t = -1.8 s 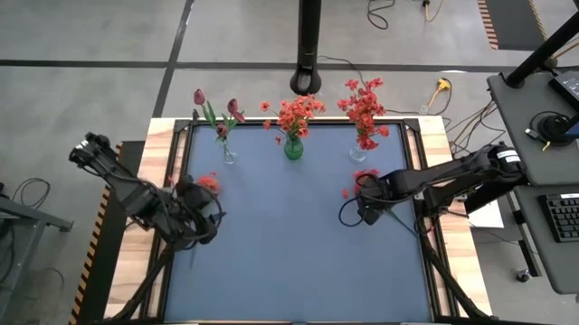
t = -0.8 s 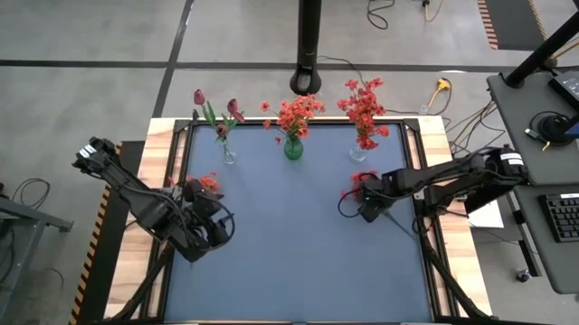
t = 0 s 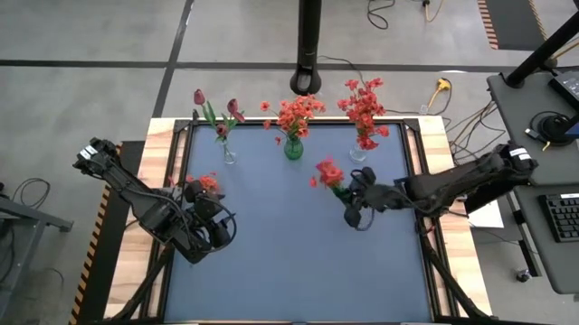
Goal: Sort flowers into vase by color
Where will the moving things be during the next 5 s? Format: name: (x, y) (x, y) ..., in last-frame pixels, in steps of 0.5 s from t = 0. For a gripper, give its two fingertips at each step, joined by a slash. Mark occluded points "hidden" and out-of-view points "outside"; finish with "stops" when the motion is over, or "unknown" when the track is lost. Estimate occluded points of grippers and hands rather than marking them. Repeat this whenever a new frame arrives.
red flower stem: (338, 183) (380, 144) (375, 132) (370, 120) (365, 110) (359, 111) stops
red flower bunch: (364, 112) (364, 112) (365, 111) (366, 111) (368, 110) (373, 110) (377, 110) (378, 110) (379, 111) (384, 112) (388, 113)
robot's right gripper: (336, 195)/(336, 194) (373, 148)/(374, 148) (363, 134)/(364, 134) (362, 119)/(363, 118) (359, 113)/(360, 113) (352, 114)/(353, 114) (348, 113)/(349, 113) (347, 114)/(348, 113) (348, 113)/(349, 113) (355, 111)/(356, 111) (352, 113)/(354, 112)

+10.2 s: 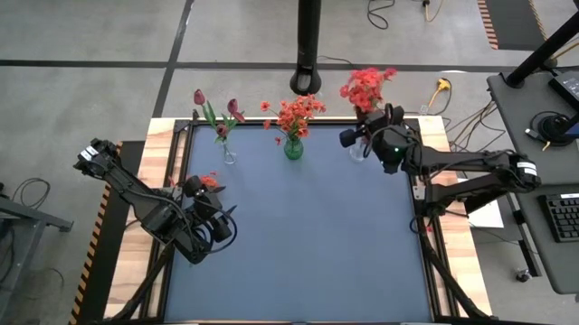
red flower stem: (363, 104) (365, 103) (351, 123) (359, 152) (370, 149) (378, 141) (379, 138) stops
robot's left gripper: (226, 188)/(236, 205) (227, 189)/(237, 205) (253, 207)/(260, 225) (273, 227)/(276, 246) (319, 204)/(323, 222) (336, 176)/(346, 191) (348, 162)/(358, 173) (354, 151)/(365, 163) (354, 155)/(364, 167) (351, 152)/(361, 163) (341, 147)/(356, 160)
robot's right gripper: (357, 105)/(357, 105) (357, 103)/(357, 102) (341, 120)/(341, 119) (350, 165)/(350, 165) (366, 157)/(366, 157) (376, 147)/(376, 147) (378, 145)/(378, 144) (374, 143)/(374, 143) (364, 142)/(364, 142) (369, 141)/(369, 141) (368, 141)/(369, 141)

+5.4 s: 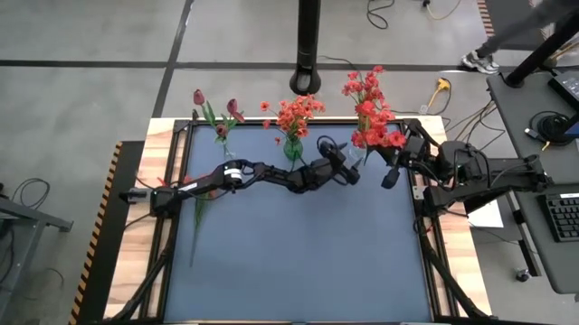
red flower stem: (375, 135) (376, 135) (376, 135) (376, 135) (378, 133) (378, 134) (379, 135) (375, 145) (373, 151) (378, 153) (362, 164)
robot's left gripper: (349, 145)/(363, 158) (355, 144)/(369, 158) (356, 144)/(371, 157) (356, 143)/(370, 155) (356, 143)/(367, 152) (355, 144)/(365, 153) (358, 146)/(368, 157) (357, 148)/(366, 159) (353, 154)/(362, 166) (342, 169)/(347, 183) (339, 169)/(343, 188)
robot's right gripper: (369, 141)/(369, 140) (368, 141)/(369, 141) (368, 141)/(369, 141) (368, 141)/(369, 141) (372, 138)/(372, 138) (373, 137)/(373, 137) (373, 139)/(373, 138) (369, 152)/(369, 151) (368, 165)/(368, 165) (371, 164)/(371, 164) (356, 176)/(356, 176)

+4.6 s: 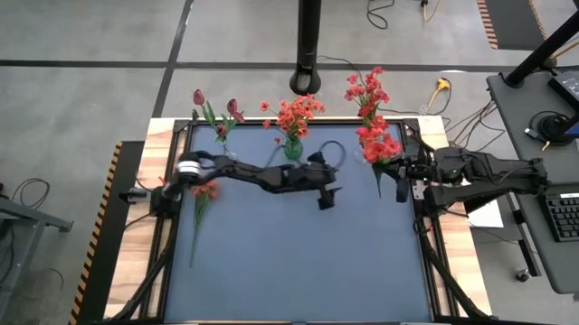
red flower stem: (379, 153) (358, 166) (353, 168) (351, 168) (345, 166) (337, 163) (318, 155) (305, 152) (303, 142) (299, 134) (299, 132)
robot's left gripper: (339, 172)/(343, 187) (343, 168)/(346, 187) (357, 174)/(359, 191) (358, 178)/(359, 183) (356, 177)/(356, 177) (344, 175)/(344, 175) (332, 164)/(332, 164) (317, 156)/(317, 156) (313, 150)/(313, 151) (309, 137)/(309, 137) (308, 132)/(308, 132)
robot's right gripper: (372, 165)/(372, 165) (352, 176)/(352, 176) (348, 174)/(348, 174) (348, 173)/(348, 173) (352, 169)/(353, 162) (367, 168)/(370, 158) (367, 181)/(371, 174) (360, 173)/(370, 165) (363, 168)/(376, 161) (365, 163)/(379, 157) (360, 157)/(375, 154)

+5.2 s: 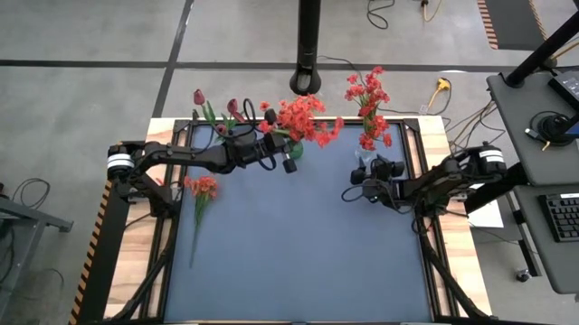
red flower stem: (299, 132) (299, 132) (299, 132) (299, 132) (299, 132) (299, 132) (295, 143) (303, 147) (326, 139) (340, 134) (347, 133)
robot's left gripper: (308, 131)/(308, 132) (308, 131)/(308, 131) (308, 131)/(309, 132) (308, 131)/(309, 132) (308, 131)/(309, 132) (309, 132)/(309, 132) (314, 160)/(314, 161) (325, 151)/(325, 151) (349, 140)/(349, 140) (355, 139)/(355, 140) (360, 140)/(360, 140)

